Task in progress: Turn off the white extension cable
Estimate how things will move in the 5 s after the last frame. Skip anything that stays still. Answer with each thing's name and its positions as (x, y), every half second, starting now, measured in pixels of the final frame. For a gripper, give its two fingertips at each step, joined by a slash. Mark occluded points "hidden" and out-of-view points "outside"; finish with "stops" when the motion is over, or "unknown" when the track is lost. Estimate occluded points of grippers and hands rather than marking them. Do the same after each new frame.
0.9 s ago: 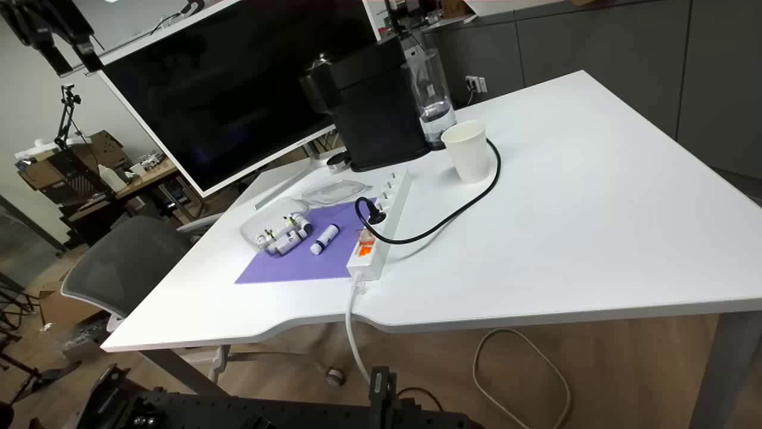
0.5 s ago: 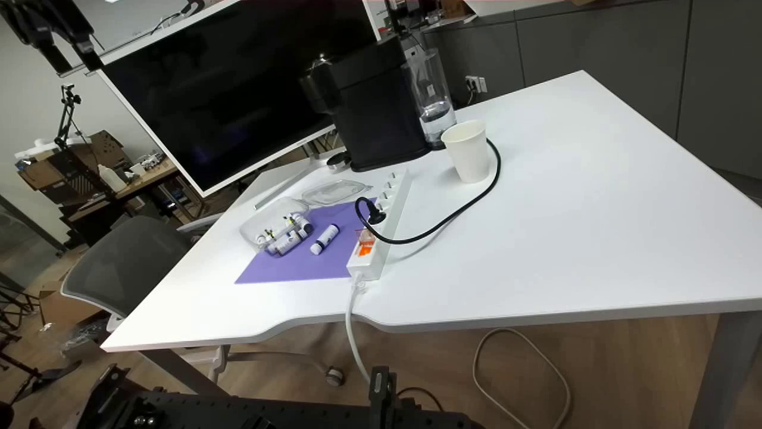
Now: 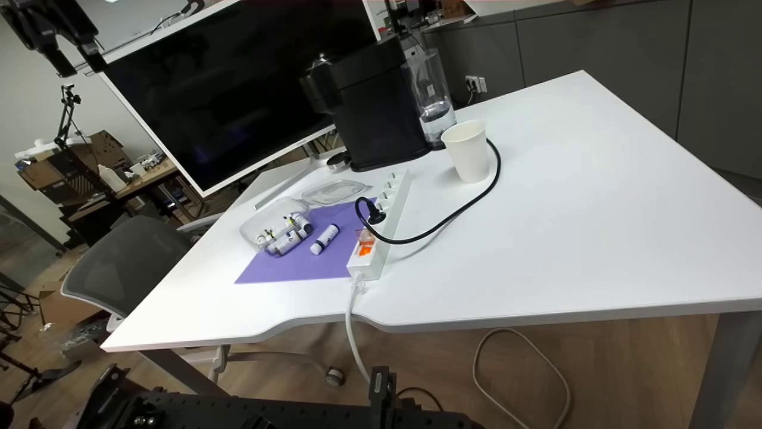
gripper: (103, 70)/(73, 74) (177, 76)/(149, 97) (247, 128)/(218, 143) (275, 179)/(240, 192) (285, 178)/(249, 192) (324, 208)/(287, 224) (346, 244)/(327, 251) (347, 242)/(346, 242) (348, 240)/(348, 240) (351, 236)/(350, 237) (360, 242)/(360, 242)

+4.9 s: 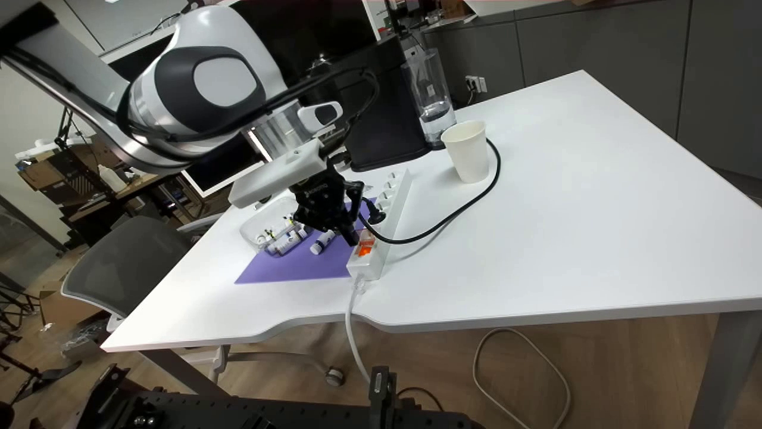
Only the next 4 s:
gripper: (357, 241)/(356, 242) (366, 240)/(366, 240) (361, 245)/(361, 245) (362, 249)/(361, 249) (365, 249)/(364, 249) (365, 249)/(364, 250) (355, 231)/(355, 232) (317, 186)/(297, 196) (284, 146)/(244, 171)

